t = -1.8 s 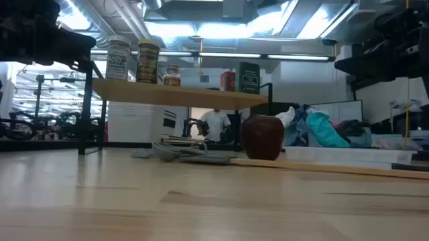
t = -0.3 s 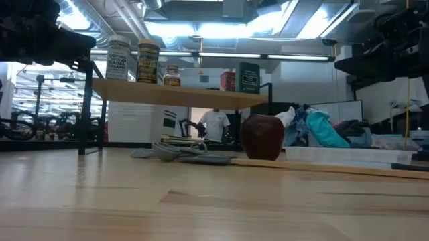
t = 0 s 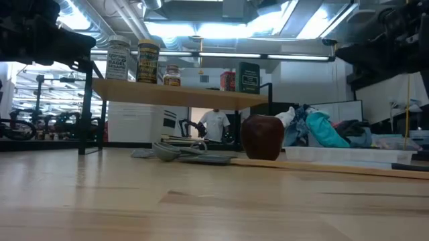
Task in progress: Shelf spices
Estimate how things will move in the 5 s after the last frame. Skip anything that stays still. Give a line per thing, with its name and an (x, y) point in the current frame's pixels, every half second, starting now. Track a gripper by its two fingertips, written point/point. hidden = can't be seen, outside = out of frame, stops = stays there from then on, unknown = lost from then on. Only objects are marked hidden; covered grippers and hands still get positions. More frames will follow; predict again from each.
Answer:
robot's right gripper: (337, 53)/(336, 54) (337, 51)/(336, 52) (332, 54)/(330, 58) (336, 24)/(331, 35) (297, 25)/(297, 29) (261, 60)/(263, 62) (255, 62)/(257, 63) (258, 67)/(258, 69) (256, 63)/(258, 63) (256, 64)/(257, 64) (264, 62)/(262, 65)

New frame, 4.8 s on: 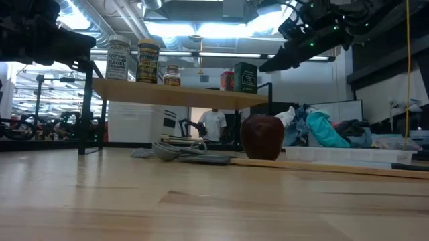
green black pepper tin: (245, 79) (244, 78) (243, 78) (242, 77) (242, 76) (236, 69) (229, 41) (220, 37) (210, 66) (196, 121) (182, 131)
robot's right gripper: (260, 67)/(261, 68) (259, 70)/(256, 74) (254, 68)/(252, 72) (250, 72)/(246, 77) (244, 72)/(241, 76) (236, 68)/(234, 70) (226, 37)/(223, 41) (233, 3)/(228, 13) (205, 51)/(204, 63) (192, 125)/(195, 127) (165, 130)/(181, 131)

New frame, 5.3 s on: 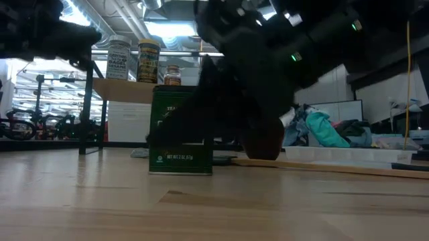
robot's left gripper: (101, 38)/(97, 35) (111, 35)/(100, 25) (111, 34)/(100, 25) (111, 36)/(100, 26) (111, 37)/(100, 27) (111, 37)/(100, 27) (111, 37)/(100, 27) (111, 37)/(100, 27) (111, 37)/(100, 27) (111, 42)/(100, 31) (111, 42)/(100, 31)
robot's right gripper: (152, 136)/(171, 131) (146, 126)/(166, 120) (149, 108)/(167, 102) (189, 72)/(196, 65) (263, 2)/outside (311, 42)/(335, 32) (314, 57)/(342, 52) (317, 70)/(346, 69) (285, 69)/(310, 64) (253, 63)/(266, 65) (251, 61)/(262, 62)

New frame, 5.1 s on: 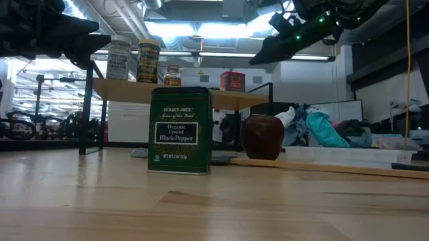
red smoked paprika tin: (233, 84) (233, 84) (233, 84) (233, 84) (233, 84) (232, 83) (232, 73) (234, 56) (244, 52) (254, 47) (261, 52)
robot's right gripper: (251, 61)/(261, 60) (251, 59)/(261, 58) (242, 77)/(250, 76) (243, 72)/(248, 77) (233, 77)/(237, 82) (227, 73)/(229, 79) (228, 72)/(229, 77) (232, 37)/(231, 46) outside/(224, 13) (232, 1)/(227, 18) (240, 26)/(237, 45)

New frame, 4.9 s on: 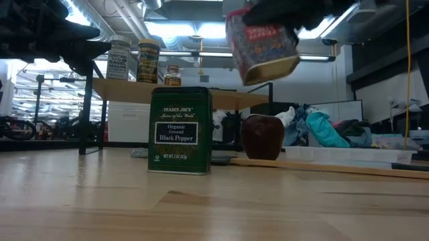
red smoked paprika tin: (261, 44) (258, 82) (251, 113) (243, 127) (240, 131) stops
robot's left gripper: (111, 49)/(100, 38) (111, 50)/(100, 39) (110, 52)/(100, 41) (110, 52)/(100, 42) (110, 52)/(100, 42) (110, 52)/(100, 41) (111, 46)/(101, 34) outside (107, 11)/(104, 4) (110, 13)/(108, 8) (113, 36)/(116, 33)
robot's right gripper: (243, 22)/(241, 41) (240, 57)/(237, 76) (234, 95)/(233, 111) (224, 103)/(225, 117) (230, 105)/(227, 127) (231, 75)/(224, 105) (225, 53)/(222, 75) (227, 49)/(223, 69) (224, 54)/(223, 72) (222, 56)/(221, 74) (222, 58)/(221, 75)

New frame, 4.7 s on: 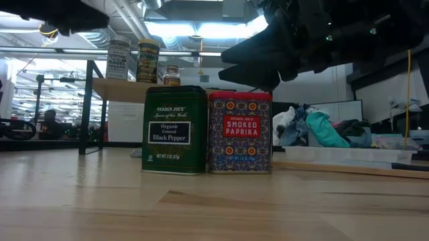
robot's left gripper: (109, 26)/(110, 21) (113, 35)/(116, 33) (112, 24)/(115, 20) (115, 18)/(115, 10) (115, 15)/(115, 7) (115, 17)/(115, 8) (114, 16)/(114, 8) (109, 36)/(113, 26) (105, 52)/(110, 45) (110, 56)/(117, 50) (117, 60)/(124, 55)
robot's right gripper: (222, 57)/(221, 74) (222, 61)/(221, 78) (225, 58)/(221, 76) (218, 64)/(218, 83) (226, 96)/(228, 109) (226, 97)/(228, 109) (225, 97)/(229, 109) (227, 101)/(230, 111) stops

